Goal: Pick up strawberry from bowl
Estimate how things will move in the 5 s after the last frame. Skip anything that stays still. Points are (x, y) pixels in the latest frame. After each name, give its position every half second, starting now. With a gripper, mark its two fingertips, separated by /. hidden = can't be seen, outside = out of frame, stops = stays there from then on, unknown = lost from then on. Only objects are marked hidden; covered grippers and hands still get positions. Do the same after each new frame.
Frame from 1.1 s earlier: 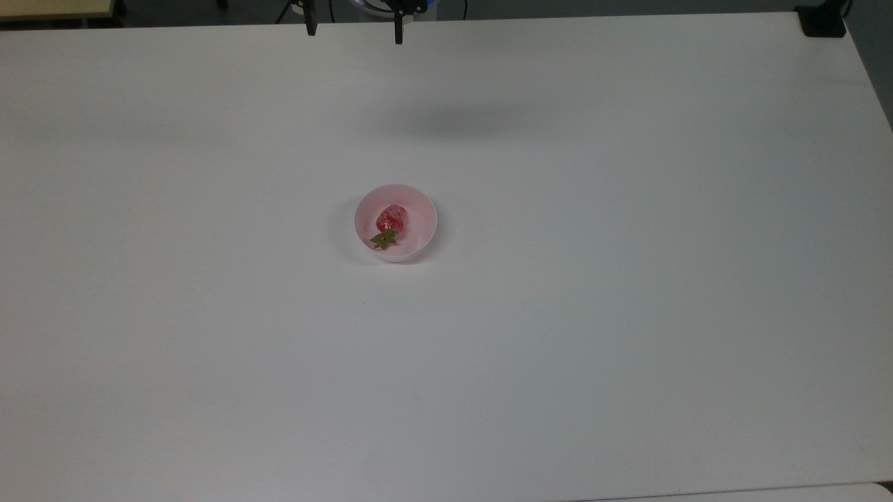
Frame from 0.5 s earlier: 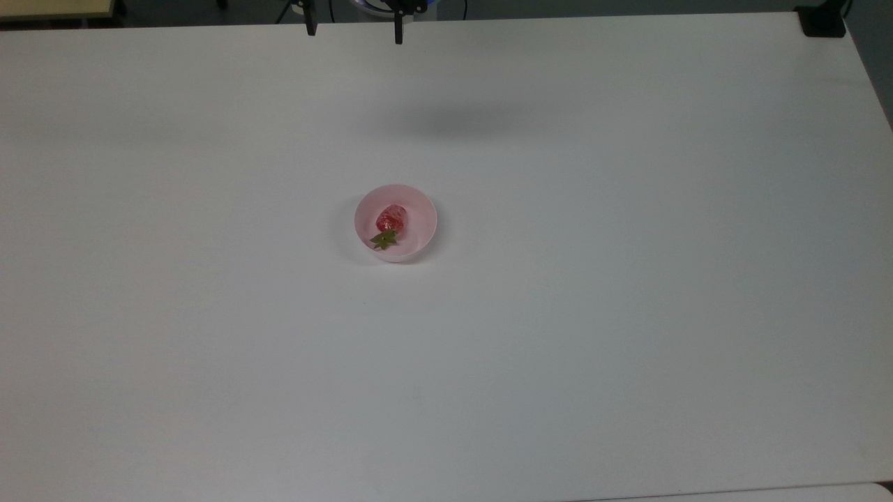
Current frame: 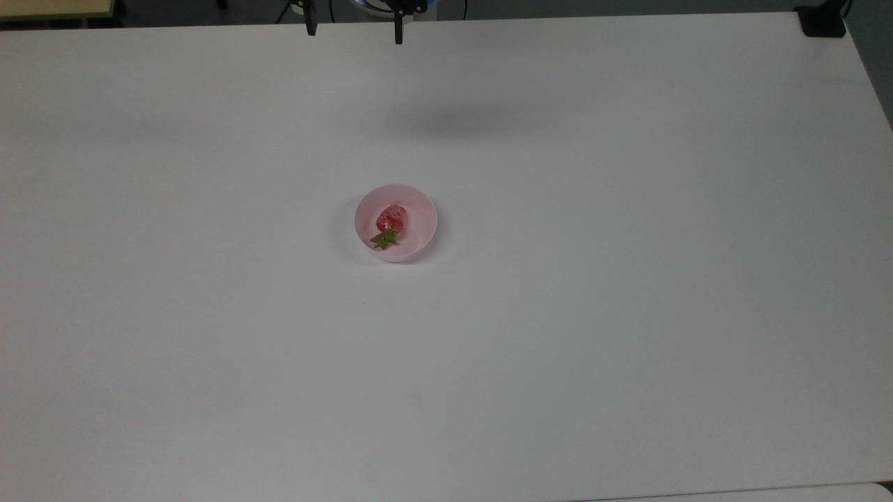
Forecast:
red strawberry with green leaves: (391, 227) (391, 227) (391, 227) (391, 227) (391, 227) (395, 229) (369, 216) (297, 178) (262, 186) (274, 194) (275, 194)
black two-finger gripper: (311, 35)/(399, 43) (316, 64)/(400, 66) (319, 144)/(389, 147) (344, 192)/(388, 197) (373, 220)/(414, 225) (380, 229)/(410, 233) (355, 216)/(385, 222) (282, 179)/(315, 184) (239, 181)/(278, 188) (227, 164)/(294, 176) (280, 65)/(359, 73)

